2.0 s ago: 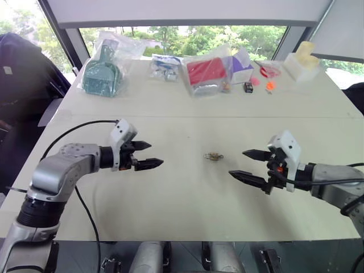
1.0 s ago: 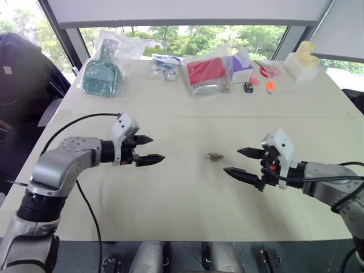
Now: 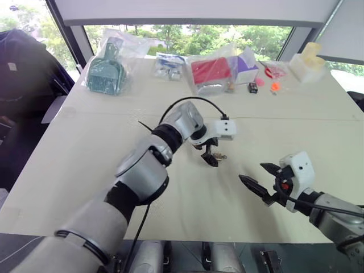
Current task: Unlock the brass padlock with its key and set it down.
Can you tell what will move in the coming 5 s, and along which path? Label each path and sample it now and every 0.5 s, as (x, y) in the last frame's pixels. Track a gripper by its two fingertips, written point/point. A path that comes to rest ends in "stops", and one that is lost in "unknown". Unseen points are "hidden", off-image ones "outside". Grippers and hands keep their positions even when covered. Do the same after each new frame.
brass padlock: (216, 156) (217, 157) (217, 158) (220, 121) (224, 111) (222, 112) (221, 113) (222, 117) (220, 116) (217, 112) (217, 105)
small metal key: (224, 157) (225, 158) (225, 158) (229, 119) (233, 108) (231, 109) (230, 110) (230, 114) (229, 114) (226, 110) (225, 103)
left gripper: (217, 146)/(218, 167) (219, 151)/(220, 165) (220, 155)/(221, 163) (225, 117)/(226, 126) (229, 106)/(230, 115) (226, 106)/(228, 116) (225, 107)/(226, 117) (227, 111)/(229, 122) (226, 110)/(227, 121) (224, 106)/(224, 116) (224, 100)/(222, 109)
right gripper: (260, 164)/(239, 175) (260, 161)/(238, 172) (257, 159)/(235, 167) (238, 121)/(232, 120) (237, 113)/(230, 113) (235, 114)/(229, 114) (235, 115)/(224, 115) (229, 111)/(227, 112) (229, 112)/(227, 113) (227, 107)/(225, 109) (226, 99)/(225, 102)

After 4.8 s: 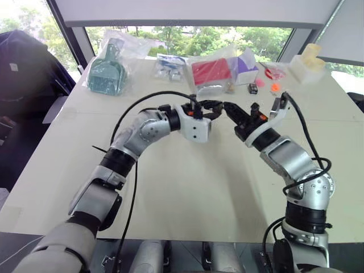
brass padlock: (216, 108) (218, 101) (217, 101) (217, 101) (220, 105) (222, 109) (226, 111) (229, 109) (224, 109) (220, 109) (221, 118)
small metal key: (224, 106) (227, 98) (227, 99) (227, 100) hidden hidden hidden hidden hidden hidden hidden
left gripper: (222, 102)/(221, 113) (226, 96)/(224, 105) (224, 94)/(223, 105) (224, 94)/(223, 106) (227, 95)/(225, 114) (230, 96)/(227, 123) (221, 88)/(224, 117) (211, 78)/(223, 106) (212, 78)/(222, 106) (213, 78)/(221, 106) (198, 90)/(209, 115)
right gripper: (225, 102)/(224, 105) (228, 94)/(226, 97) (240, 108)/(231, 108) (245, 114)/(231, 113) (237, 113)/(228, 113) (230, 112)/(224, 113) (228, 110)/(225, 112) (230, 107)/(227, 109) (225, 109)/(222, 111) (221, 110)/(217, 112) (224, 118)/(221, 120)

